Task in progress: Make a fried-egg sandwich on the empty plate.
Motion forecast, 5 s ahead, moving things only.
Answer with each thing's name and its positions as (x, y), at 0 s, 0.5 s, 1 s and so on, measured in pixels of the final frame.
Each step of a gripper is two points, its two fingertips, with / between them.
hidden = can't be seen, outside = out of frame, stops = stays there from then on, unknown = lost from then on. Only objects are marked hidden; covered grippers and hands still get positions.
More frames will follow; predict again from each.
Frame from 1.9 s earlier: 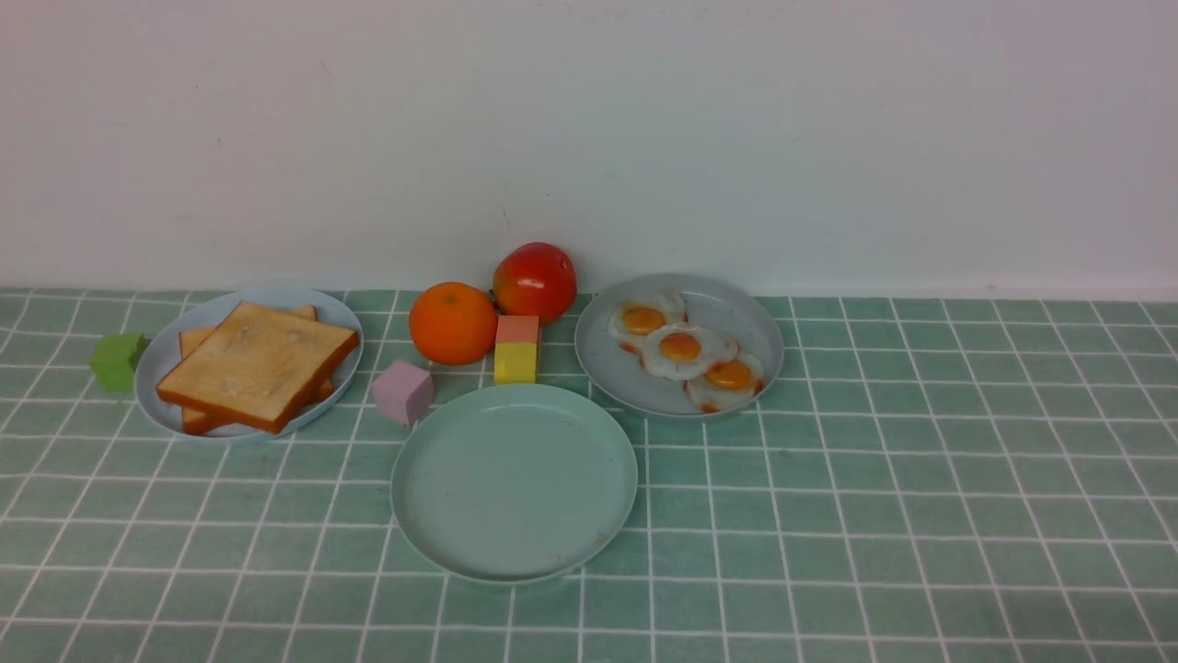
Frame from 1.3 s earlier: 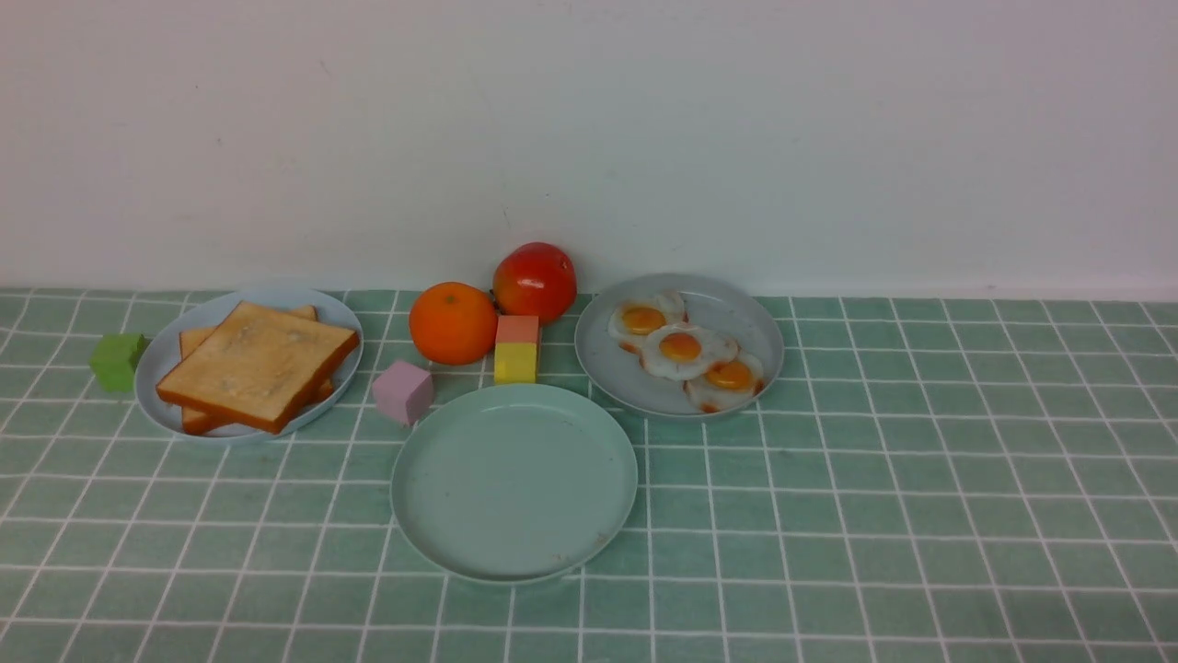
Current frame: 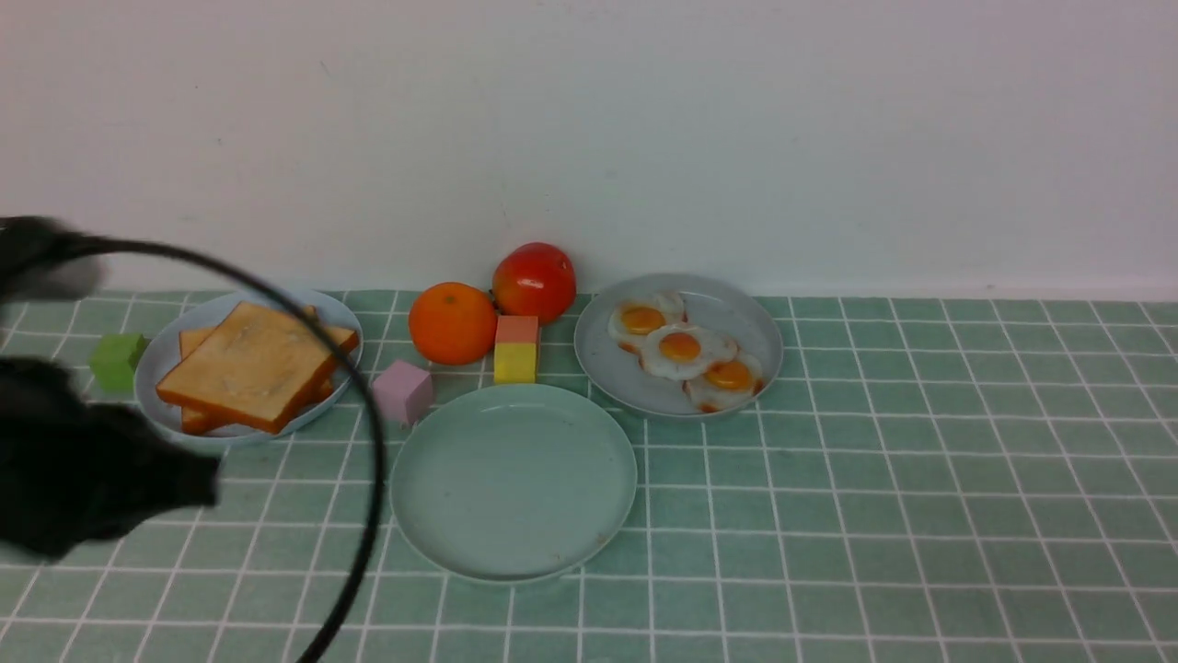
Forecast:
toast slice: (258, 365) (258, 365) (258, 365) (258, 365) (373, 370) (482, 429) (507, 460) (515, 488) stops
robot's left gripper: (181, 498)/(181, 498) (301, 394)/(301, 394) (287, 329)/(310, 336) (281, 368)/(320, 384) (283, 310)/(288, 312) (520, 433)/(523, 436) (543, 446)/(551, 454) (519, 413)/(558, 447) (305, 324)/(305, 324) (54, 547)/(54, 547) (144, 565)/(144, 565)
robot's right gripper: outside outside outside outside outside outside outside outside (979, 390)/(979, 390) (745, 358)/(748, 356) (690, 342)/(717, 311)

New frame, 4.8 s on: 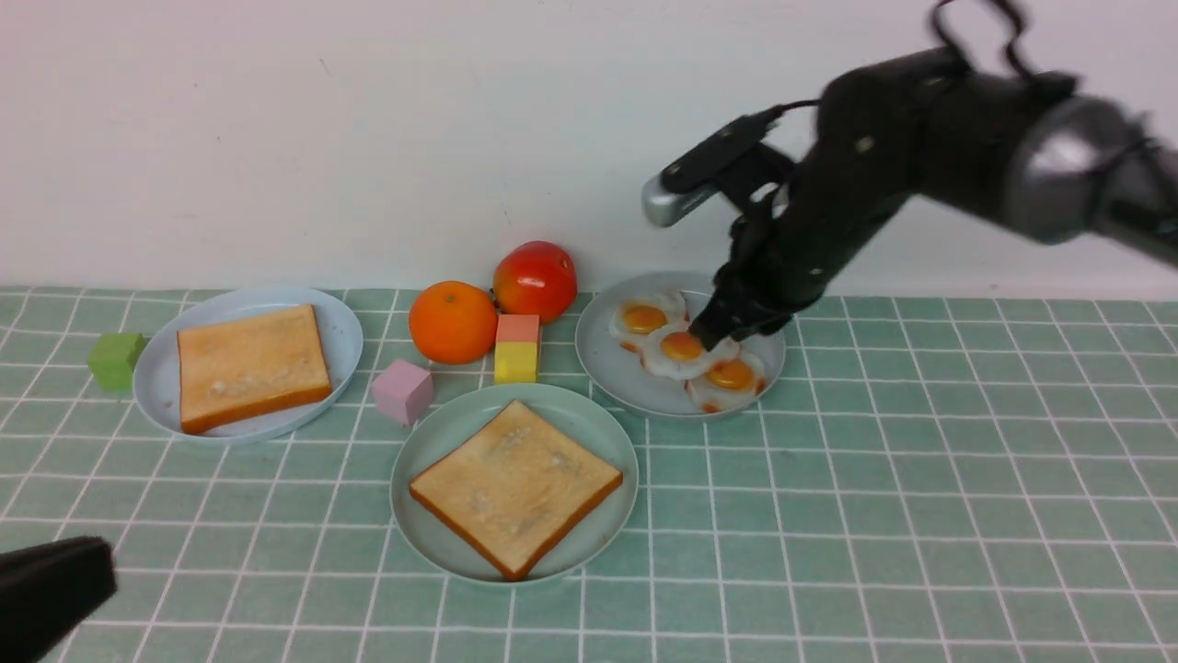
fried egg: (687, 350) (687, 350) (688, 350) (693, 350) (698, 349) (707, 339) (723, 309) (635, 363) (555, 416) (541, 432) (530, 457)
robot's left gripper: (89, 563)/(89, 563) (164, 568)/(164, 568) (161, 551)/(161, 551) (161, 550)/(162, 550) (165, 553)/(165, 553) (166, 555)/(166, 555) (164, 553)/(165, 553) (161, 549)/(161, 549) (171, 518)/(172, 519) stops
robot's right gripper: (729, 331)/(742, 320) (700, 340)/(740, 306) (655, 375)/(693, 331) (645, 385)/(684, 332) (654, 369)/(676, 333) (663, 353)/(671, 338) (692, 283)/(697, 274) (597, 297)/(603, 287) (522, 395)/(528, 386) (503, 406)/(509, 397) (482, 423)/(502, 401)

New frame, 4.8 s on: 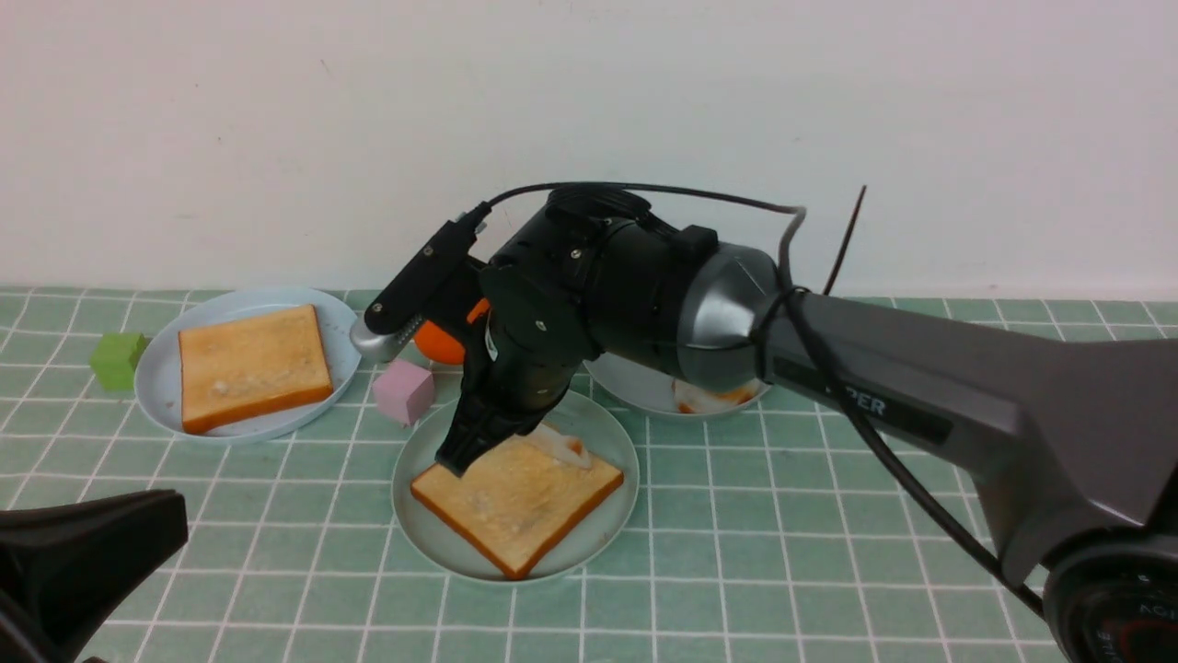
toast slice: (254, 368) (254, 368) (254, 368) (254, 368) (254, 368) (254, 367) (254, 348) (288, 323) (446, 431) (510, 472) (513, 465)
fried egg: (539, 438) (515, 484) (515, 484) (515, 484) (515, 484) (514, 484) (508, 481) (508, 481) hidden hidden hidden
light blue plate: (248, 363) (248, 363) (248, 363) (248, 363) (248, 363) (248, 361) (241, 357) (213, 361) stops
green cube: (120, 361) (120, 361) hidden (120, 361) (120, 361) (120, 359) (112, 355) (83, 361) hidden hidden (83, 361)
robot's left gripper: (172, 515)/(174, 515) (175, 517)/(178, 519) (302, 555)/(307, 556) (257, 391)/(257, 391) (259, 353)/(273, 366) (258, 373)/(277, 412) (254, 382)/(262, 398) (356, 318)/(359, 320) (554, 477)/(556, 480) (553, 494)/(560, 502) (534, 428)/(579, 461)
robot's right gripper: (500, 408)/(507, 399) (454, 434)/(508, 384) (671, 263)/(679, 255) (1014, 395)/(1014, 394) outside outside outside outside outside outside outside

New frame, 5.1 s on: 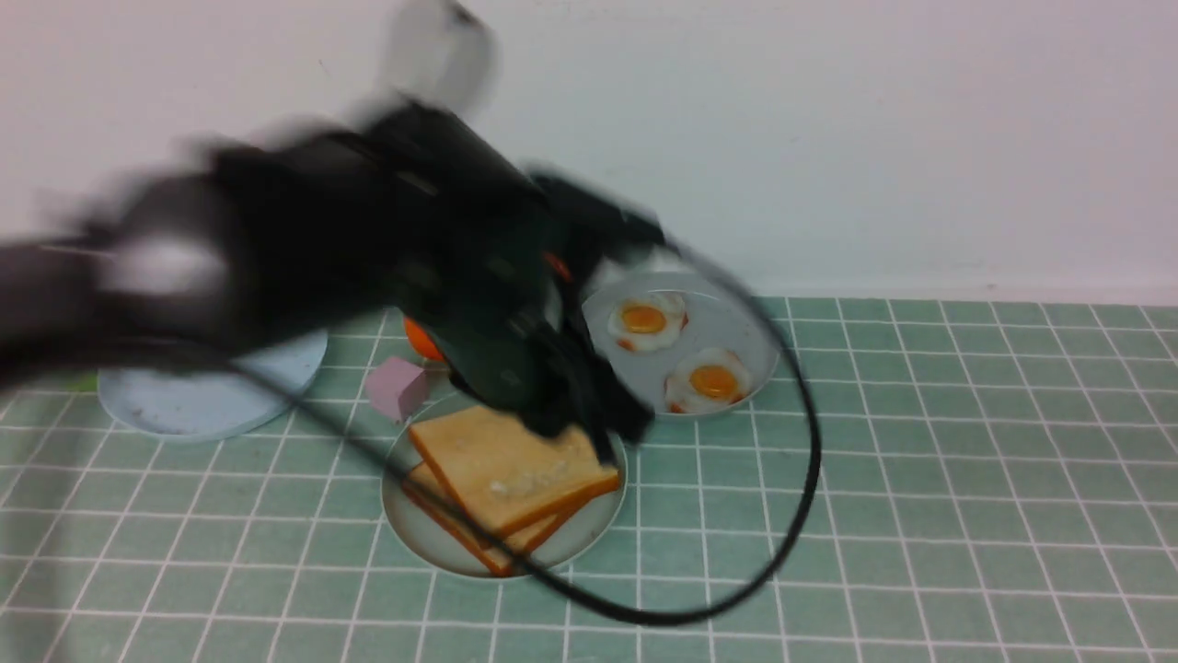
robot's left gripper: (533, 403)/(572, 429) (292, 430)/(292, 430) (176, 649)/(176, 649) outside outside outside outside (75, 622)/(76, 622) outside stops
robot's right gripper: outside outside outside (1141, 597)/(1155, 588) outside outside stops

